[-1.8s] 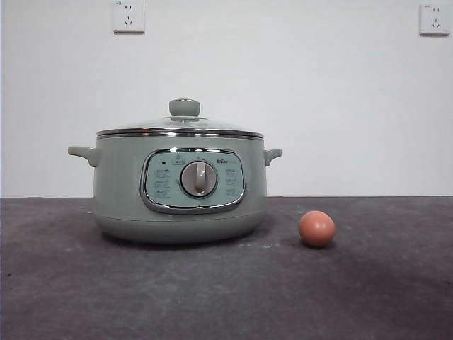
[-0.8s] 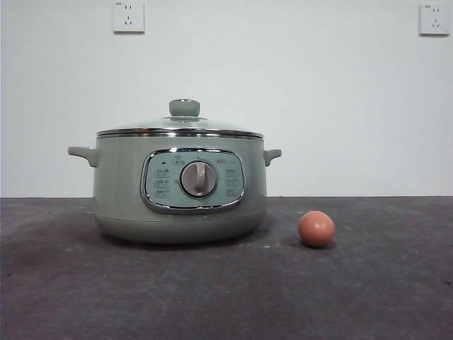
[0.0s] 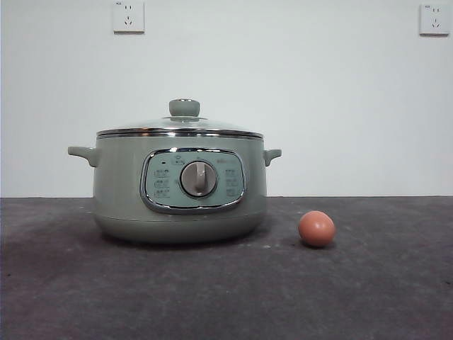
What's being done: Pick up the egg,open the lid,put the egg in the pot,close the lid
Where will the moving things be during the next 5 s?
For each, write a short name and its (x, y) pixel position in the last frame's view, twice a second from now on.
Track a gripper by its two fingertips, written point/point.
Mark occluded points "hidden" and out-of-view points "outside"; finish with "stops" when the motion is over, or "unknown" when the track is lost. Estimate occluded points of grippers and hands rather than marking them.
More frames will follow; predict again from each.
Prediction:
glass pot lid with green knob: (180, 122) (180, 122) (180, 122) (180, 122) (180, 122) (183, 91) (185, 61) hidden hidden hidden hidden
brown egg: (316, 229) (316, 229) (316, 229) (316, 229) (316, 229) (316, 229) (316, 229) (316, 229) (316, 229) (317, 229) (319, 183)
left gripper: outside outside (155, 74)/(197, 52) (164, 101)/(208, 89) (172, 116)/(204, 112) (172, 78)/(202, 75) (172, 43)/(204, 40) outside outside outside outside
right gripper: outside outside outside outside outside outside outside (330, 121)/(390, 145) (295, 208)/(355, 213) (296, 230)/(346, 232) (299, 186)/(336, 187)

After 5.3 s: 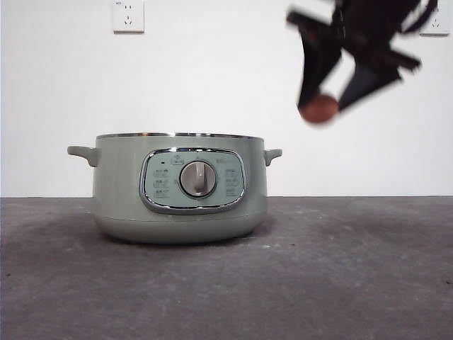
glass pot lid with green knob: hidden hidden hidden hidden hidden hidden hidden (115, 46) (159, 104) (174, 106) (174, 117)
brown egg: (319, 108) (210, 66) hidden hidden hidden hidden hidden hidden hidden hidden hidden
left gripper: outside outside outside outside outside outside outside (97, 19)/(141, 13) (148, 89)/(180, 83) (163, 91)/(191, 84) (167, 107)/(195, 103)
right gripper: (300, 108)/(338, 110) (194, 65)/(223, 75) (178, 141)/(207, 148) (168, 175)/(208, 181) (174, 79)/(218, 91) outside outside outside outside outside outside

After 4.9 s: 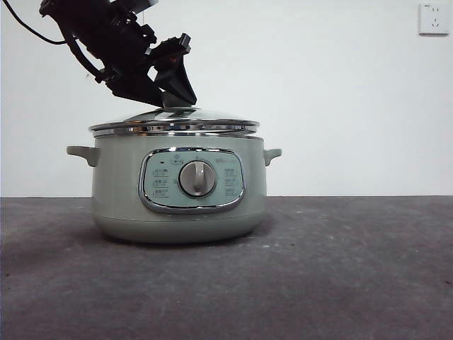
left gripper: (166, 108)/(195, 103) (168, 105)/(197, 100) (171, 112)/(200, 108) (173, 115)/(202, 112) (171, 116)/(205, 110) (141, 36)/(175, 20) outside outside outside outside outside

